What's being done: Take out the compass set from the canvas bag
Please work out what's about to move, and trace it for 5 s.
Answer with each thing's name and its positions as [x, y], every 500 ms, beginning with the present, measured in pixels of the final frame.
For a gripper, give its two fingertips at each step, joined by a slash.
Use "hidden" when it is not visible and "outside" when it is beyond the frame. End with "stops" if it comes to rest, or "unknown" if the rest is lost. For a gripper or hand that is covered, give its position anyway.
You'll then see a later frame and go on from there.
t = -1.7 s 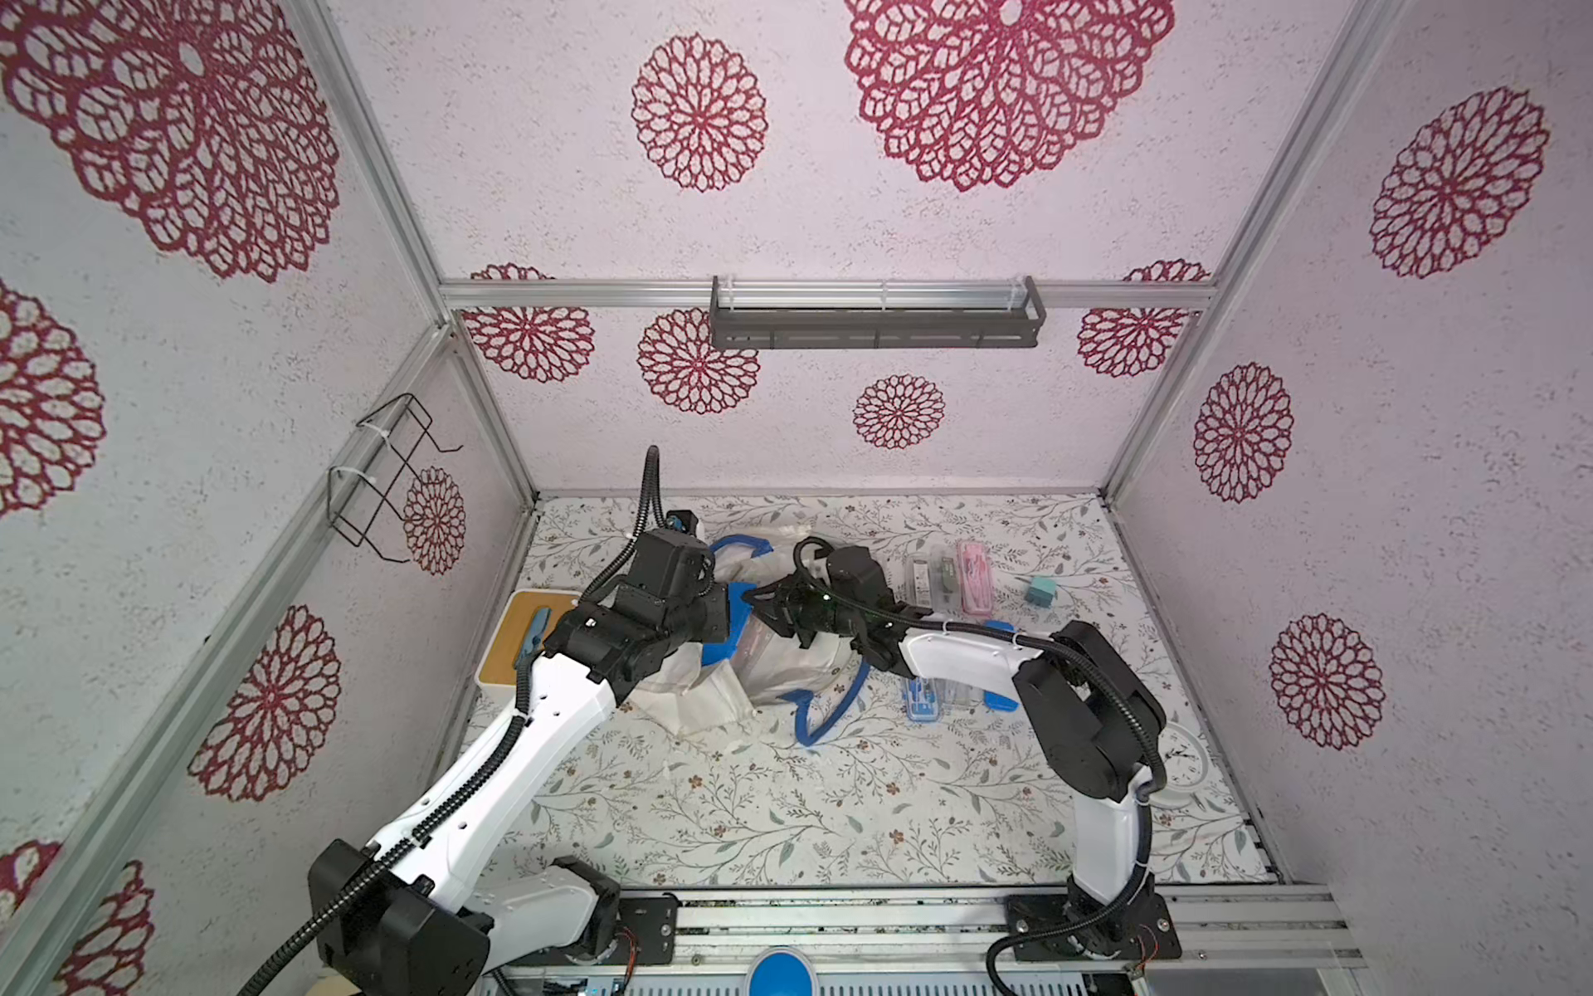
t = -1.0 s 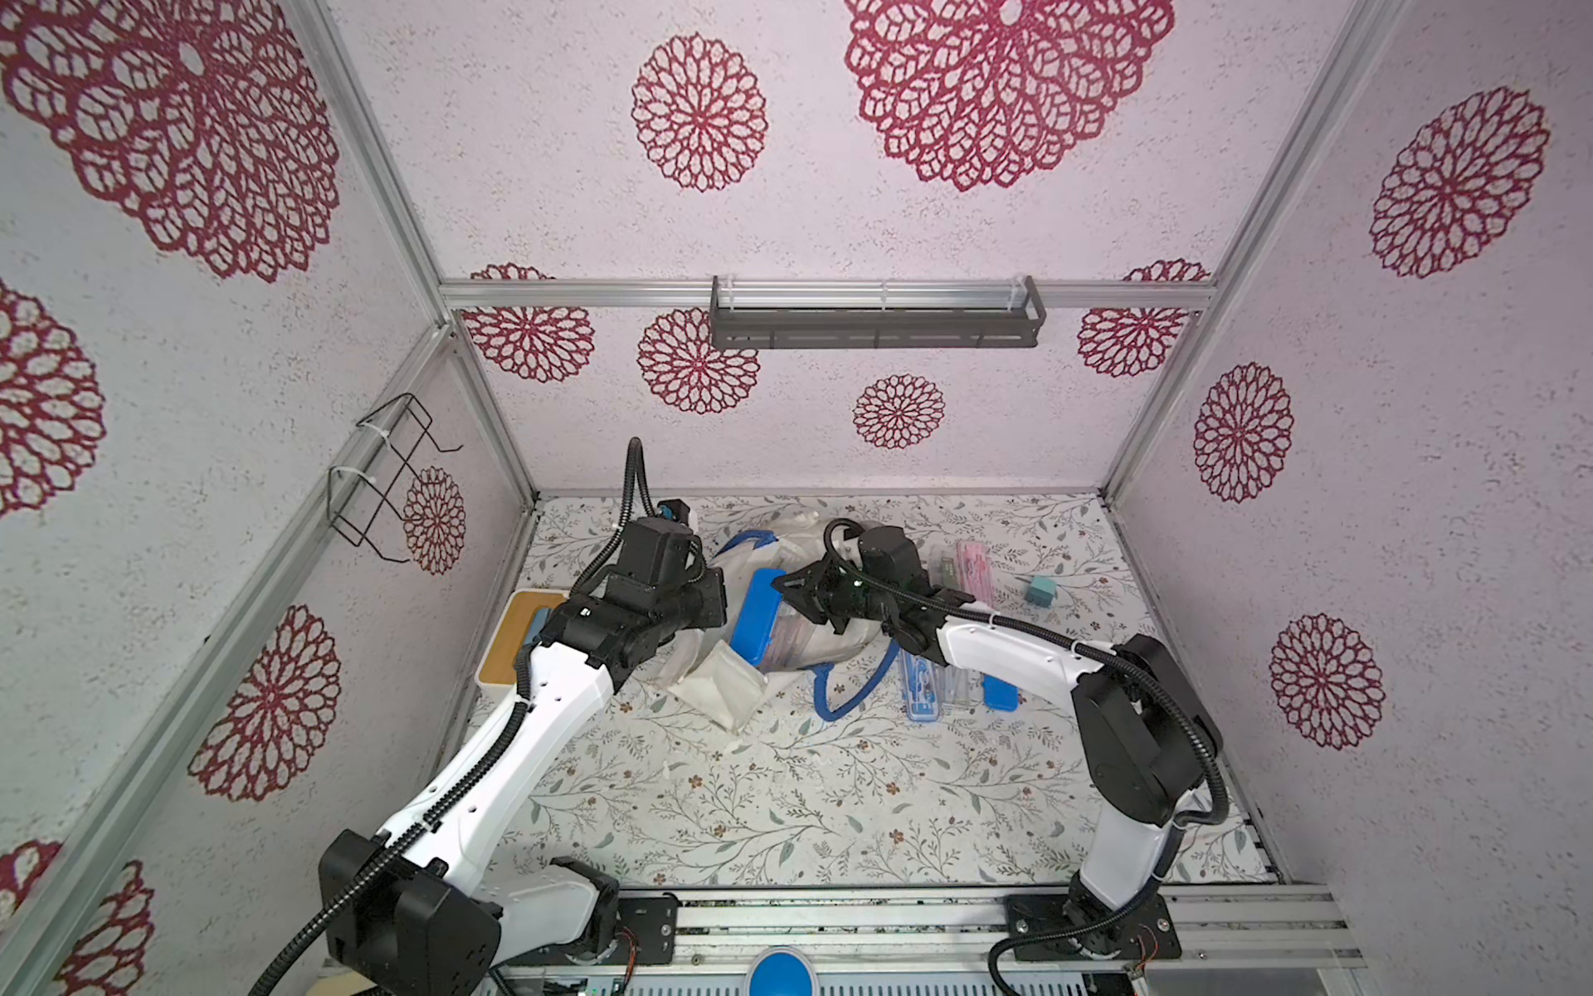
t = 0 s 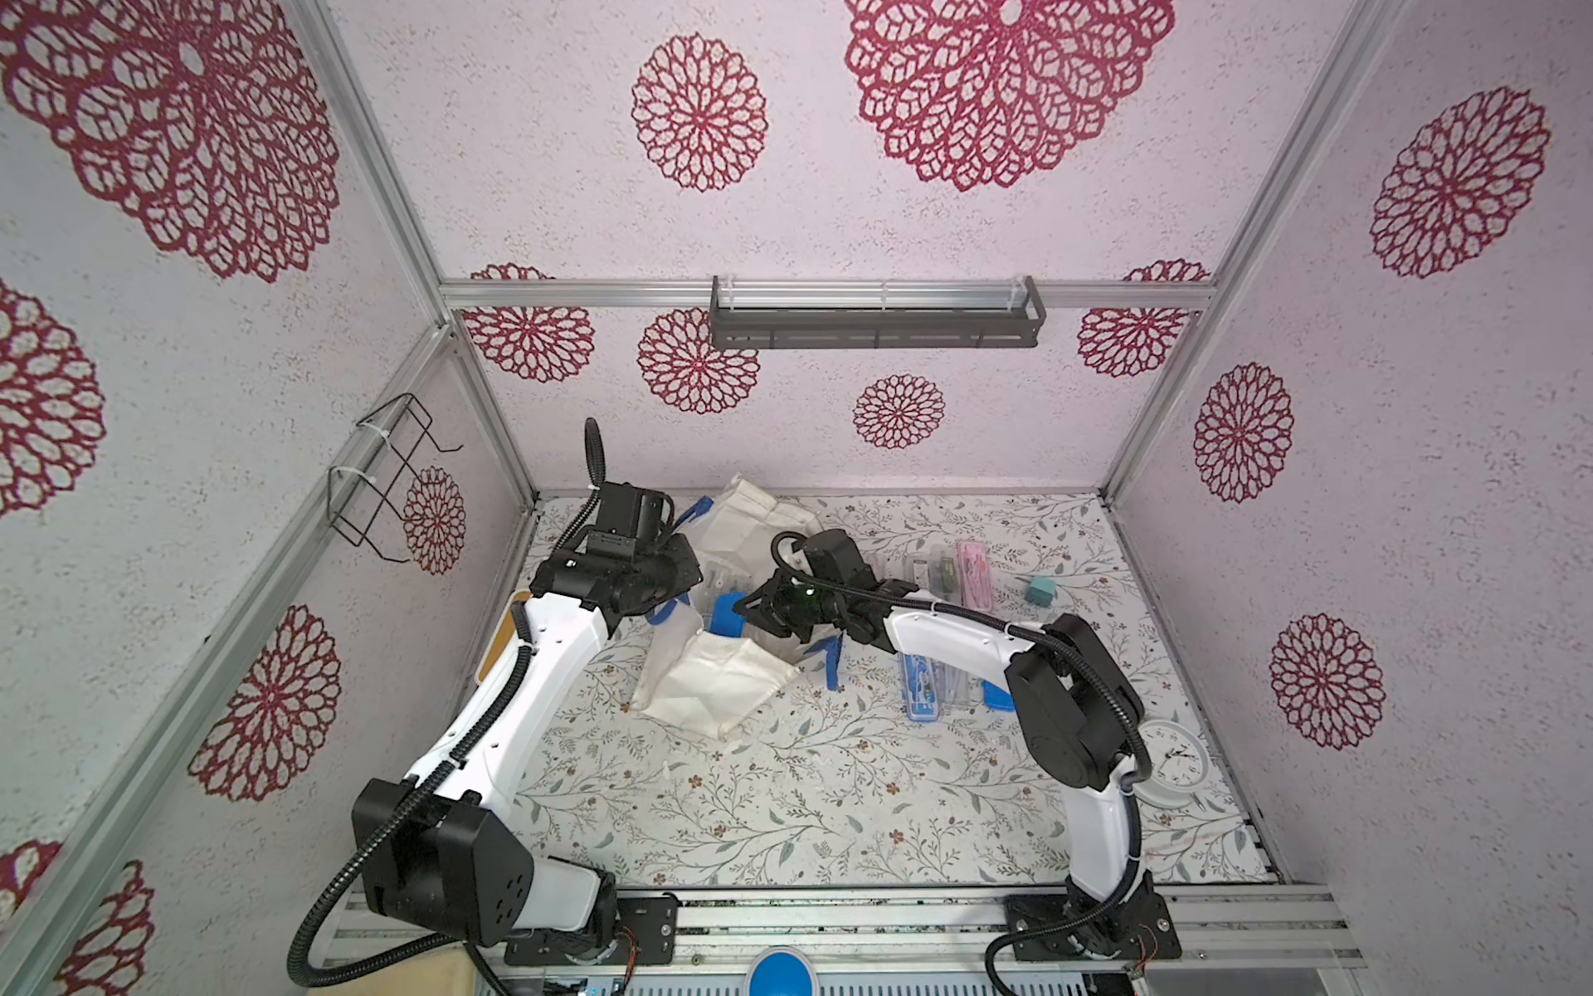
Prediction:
solid blue case: [724, 615] [776, 557] [876, 541] [881, 644] [876, 686] stops
robot's left gripper: [681, 570]/[683, 569] [689, 571]/[692, 570] [643, 571]/[646, 569] [632, 556]/[634, 554] [653, 557]/[655, 556] [681, 558]/[684, 557] [692, 546]/[695, 545] [696, 542]/[698, 541] [701, 519]/[704, 519] [717, 568]/[720, 569] [718, 567]/[721, 567]
robot's right gripper: [734, 610]/[739, 616] [779, 530]/[785, 535] [906, 494]/[910, 500] [891, 615]/[896, 619] [881, 656]/[887, 659] [879, 647]/[899, 659] [870, 582]/[892, 597] [844, 584]/[849, 587] [813, 596]/[814, 596] [838, 608]/[863, 622] [770, 611]/[780, 613]

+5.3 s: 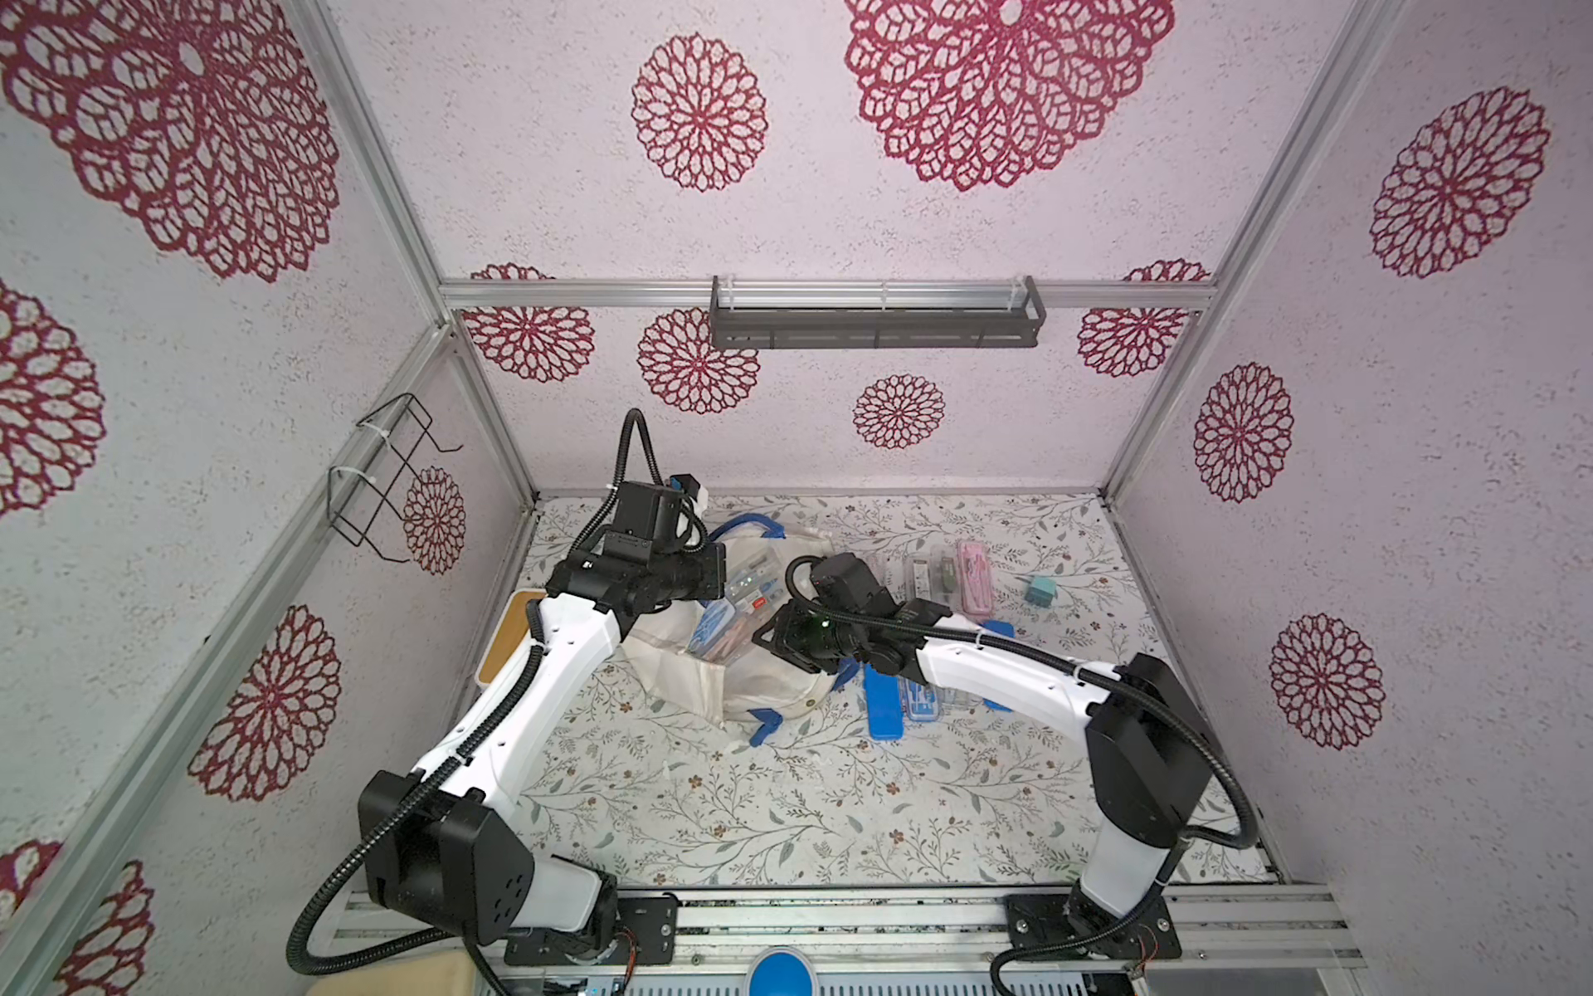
white canvas bag with blue handles: [737, 625] [734, 632] [734, 632] [732, 632] [732, 630] [732, 628] [724, 611] stops
small clear compass case: [749, 598] [742, 613] [737, 615] [724, 630] [720, 637] [722, 640] [781, 617] [874, 585] [861, 589] [846, 595] [844, 598]
clear case with pink compass: [744, 630] [729, 652] [724, 652] hidden hidden hidden [729, 610] stops
translucent blue compass case: [714, 622] [712, 632] [712, 632] [709, 632] hidden hidden [697, 605] stops
robot's left gripper: [721, 568]/[724, 568] [726, 577]/[728, 577] [726, 577]/[729, 577] [724, 577]/[727, 577] [726, 576]/[728, 576] [723, 576]/[726, 575] [693, 566]/[695, 565] [669, 556]/[672, 556] [660, 560]/[663, 559] [666, 562]/[669, 561] [675, 563]/[678, 563]
robot's right gripper: [753, 639]/[770, 650] [726, 625]/[743, 652] [725, 631]/[738, 654] [723, 622]/[728, 629] [716, 616]/[724, 629] [720, 619]/[725, 626] [764, 596]/[772, 601] [888, 551]/[896, 555] [857, 585]/[865, 588] [836, 573]/[843, 576] [832, 577]/[850, 585]

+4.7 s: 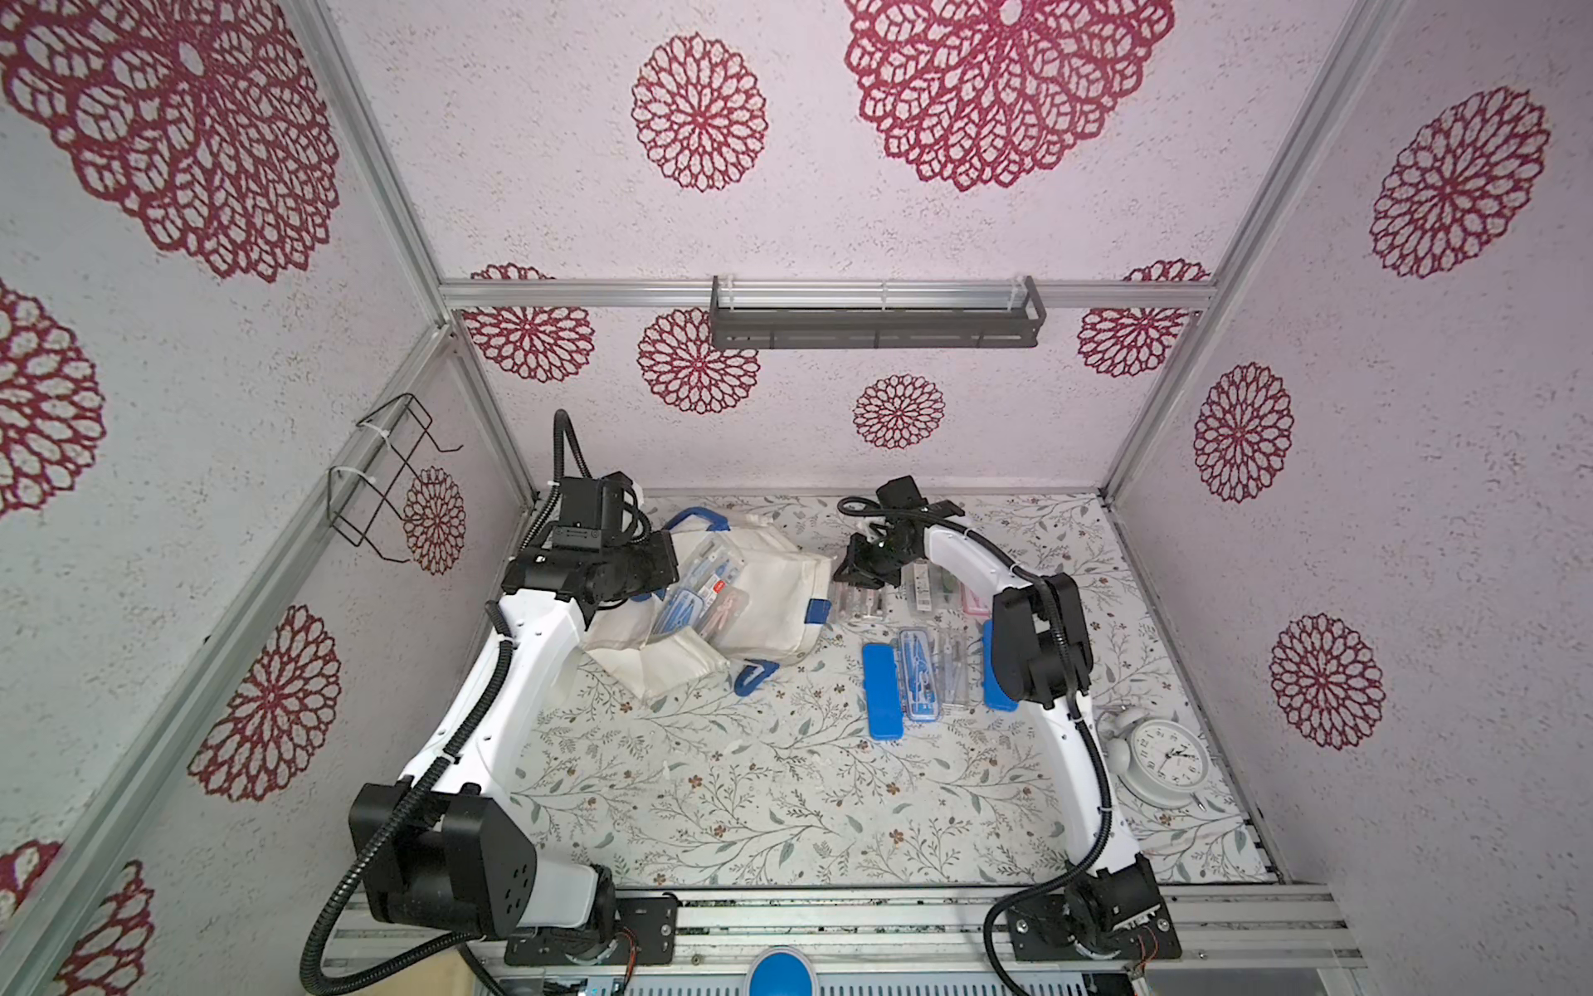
white canvas bag with blue handles: [709, 605] [714, 609] [712, 616] [711, 623] [705, 626] [711, 636] [714, 640] [717, 639] [719, 637] [719, 633] [723, 625]
clear case with pink compass: [717, 605] [719, 609] [717, 618] [719, 625] [715, 631] [723, 641] [729, 649] [734, 640] [739, 631] [751, 621] [791, 590]
translucent blue compass case: [682, 603] [689, 609] [685, 620] [685, 625] [690, 628] [701, 641] [706, 645] [709, 641] [712, 638] [719, 637] [730, 630]
clear compass case with red label: [707, 585] [711, 587] [707, 595] [709, 600] [709, 603] hidden hidden hidden hidden hidden [730, 610]
robot's left gripper: [670, 563]/[672, 562] [684, 565]/[686, 564] [679, 567]/[681, 566] [685, 572]/[687, 571] [695, 574]/[697, 574] [709, 585]/[711, 585] [713, 592]/[716, 592] [724, 599]/[727, 598] [720, 599]/[723, 599] [710, 592]/[713, 592] [691, 587]/[693, 586]
robot's right gripper: [835, 577]/[843, 581] [837, 563]/[859, 573] [841, 535]/[852, 541] [832, 532]/[845, 541] [747, 637]/[756, 640] [722, 640]/[744, 658] [735, 630]/[759, 652] [730, 621]/[740, 633] [723, 610]/[728, 617] [744, 610]/[749, 616] [802, 564]/[807, 570]

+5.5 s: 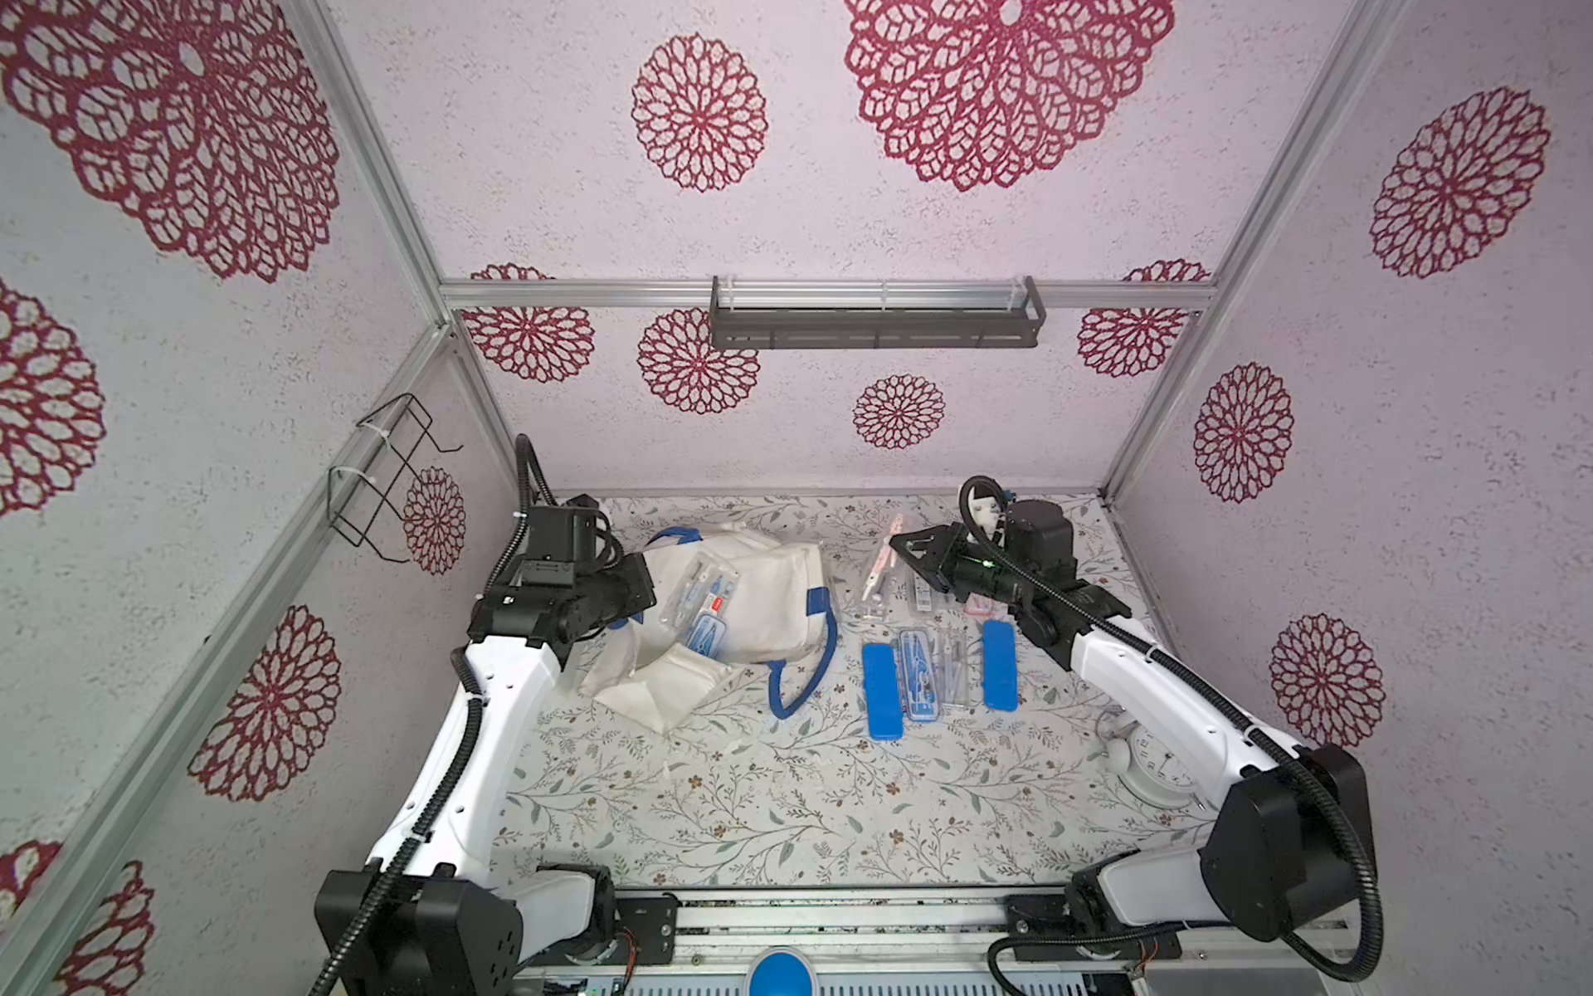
white canvas bag with blue handles: [709, 625] [667, 620] [676, 621] [695, 626] [721, 632] [731, 634] [741, 643] [749, 647] [749, 642] [742, 637] [739, 627]
clear case with pink compass: [884, 558] [854, 670] [835, 705] [840, 704] [844, 700] [844, 700] [844, 700] hidden [844, 700] stops
translucent blue compass case: [707, 625] [660, 627] [666, 628] [686, 632] [716, 639] [733, 639] [741, 649] [749, 654] [749, 652] [744, 650] [757, 632]
clear compass case with red label: [704, 603] [652, 608] [659, 608] [682, 611] [719, 614] [740, 612] [744, 620] [752, 619] [754, 615] [744, 622] [739, 615]
robot's left gripper: [643, 583]/[646, 582] [626, 589]/[629, 588] [639, 590]/[641, 589] [665, 588]/[668, 587] [694, 580]/[697, 579] [721, 572]/[723, 572] [735, 576]/[738, 576] [740, 586]/[742, 586] [746, 592]/[749, 592] [725, 587]/[728, 587] [718, 581]/[721, 580]
robot's right gripper: [889, 543]/[893, 549] [849, 649]/[857, 652] [830, 683]/[839, 685] [834, 676]/[855, 684] [857, 603]/[874, 610] [763, 635]/[776, 637] [732, 622]/[754, 641] [751, 639]/[775, 668] [748, 634]/[763, 657] [749, 629]/[766, 650] [763, 599]/[782, 618]

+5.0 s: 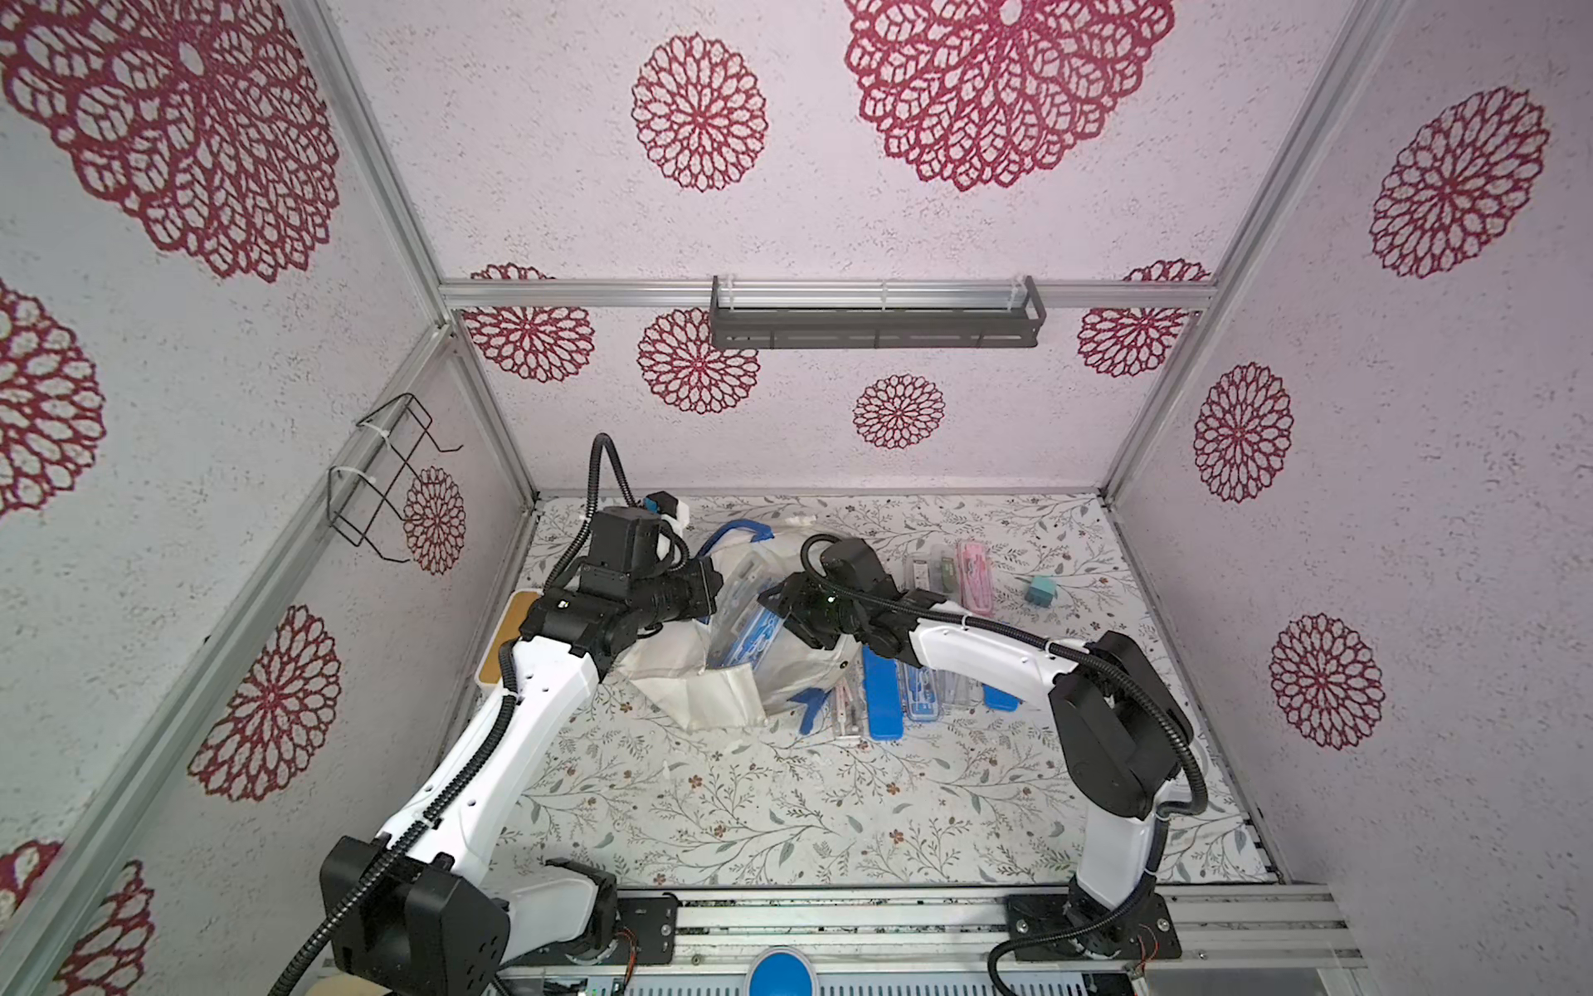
white canvas bag with blue handles: [739, 627] [774, 615] [754, 627] [729, 626] [719, 625] [722, 627] [730, 634] [741, 642] [742, 642] [732, 647] [734, 654]
translucent blue compass case: [757, 632] [789, 603] [762, 593] [831, 552] [904, 635] [955, 760] [969, 775] stops
robot's left gripper: [718, 581]/[721, 580] [724, 576]/[726, 576] [711, 567]/[713, 566] [681, 580]/[684, 579] [679, 578]/[681, 578] [681, 578]/[683, 577] [681, 577]/[683, 576] [689, 578]/[692, 578] [693, 577]/[696, 577] [704, 574]/[707, 573] [717, 582]/[720, 582]
robot's right gripper: [763, 599]/[782, 618] [797, 562]/[817, 579] [771, 552]/[785, 569] [828, 513]/[838, 533] [910, 572]/[930, 587] [953, 733]/[982, 745] [958, 749]/[990, 757] [954, 724]/[994, 734] [870, 623]/[883, 626] [733, 664]/[744, 668] [728, 659]/[752, 669]

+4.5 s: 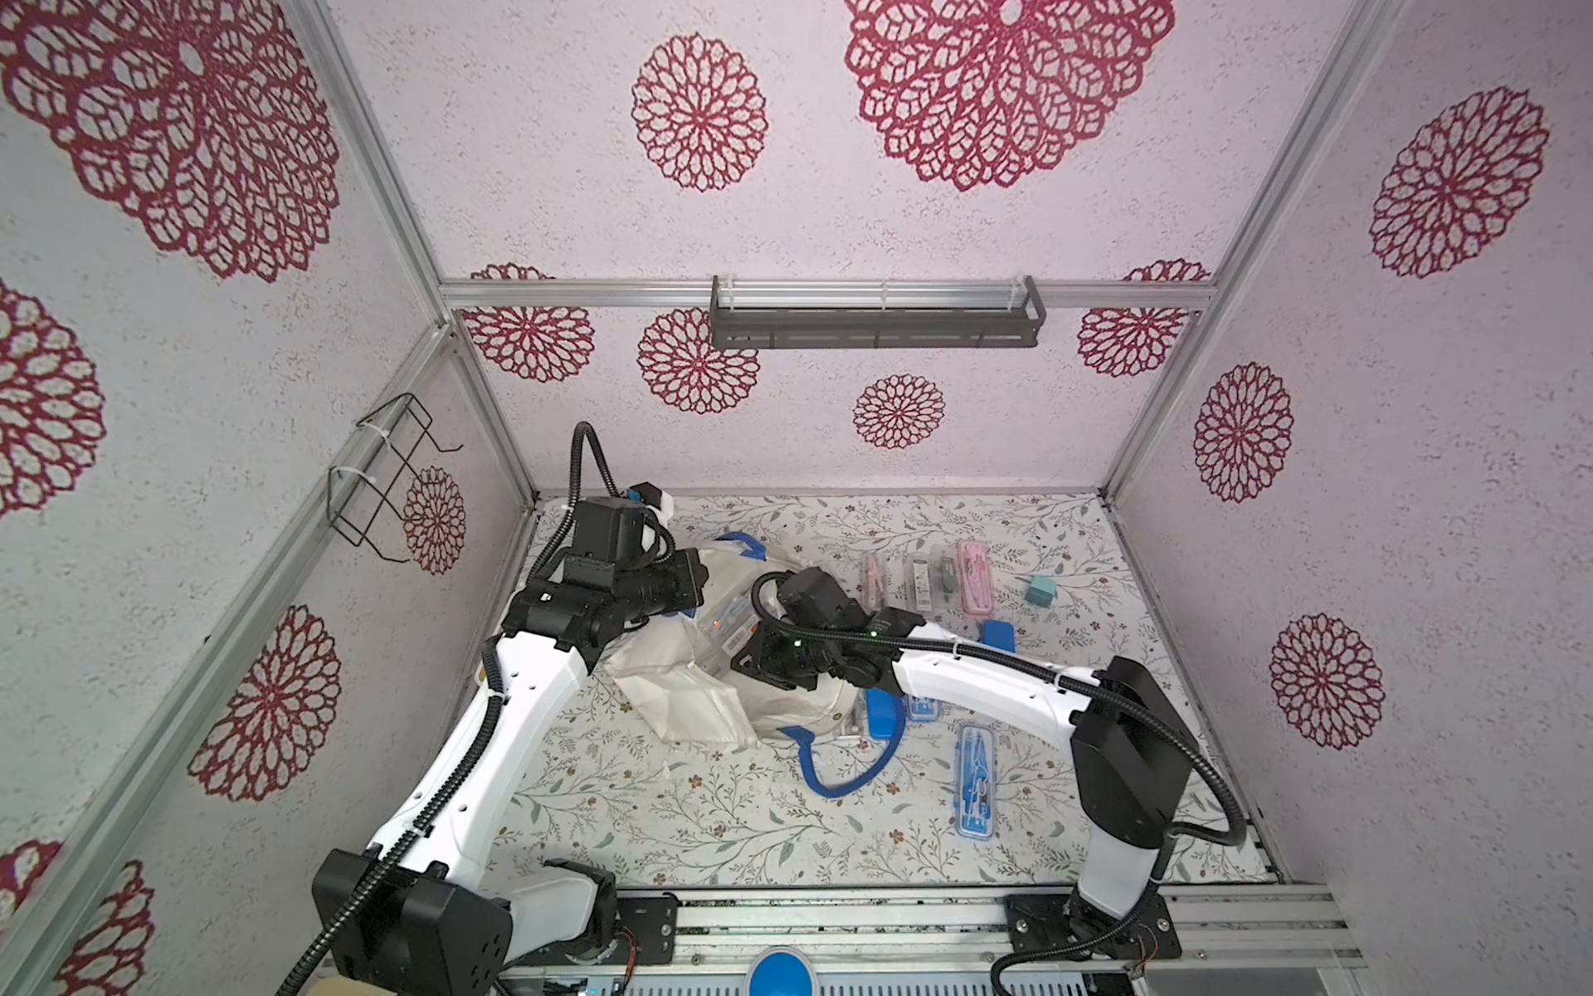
white canvas bag with blue handles: [732, 647] [734, 654] [736, 653] [737, 654] [755, 669] [757, 669] [757, 660] [759, 657] [768, 654] stops
clear compass case with red label: [729, 635] [727, 643] [733, 641] [730, 650] [727, 685] hidden [732, 660] [734, 656] [752, 650] hidden hidden
robot's left gripper: [704, 574]/[707, 573] [717, 582]/[720, 582] [716, 591]/[719, 590] [721, 589]/[723, 588] [722, 616]/[725, 616] [743, 623]/[746, 623] [723, 602]/[726, 602] [703, 590]/[706, 590] [742, 595]/[744, 596] [752, 595]/[755, 595] [763, 600]/[766, 600]
robot's right gripper: [733, 664]/[744, 668] [728, 659]/[752, 669] [772, 637]/[785, 638] [735, 704]/[749, 705] [722, 640]/[745, 663] [728, 633]/[744, 657] [715, 606]/[731, 630] [734, 614]/[752, 640] [753, 617]/[775, 644] [756, 619]/[778, 645] [741, 603]/[756, 626]

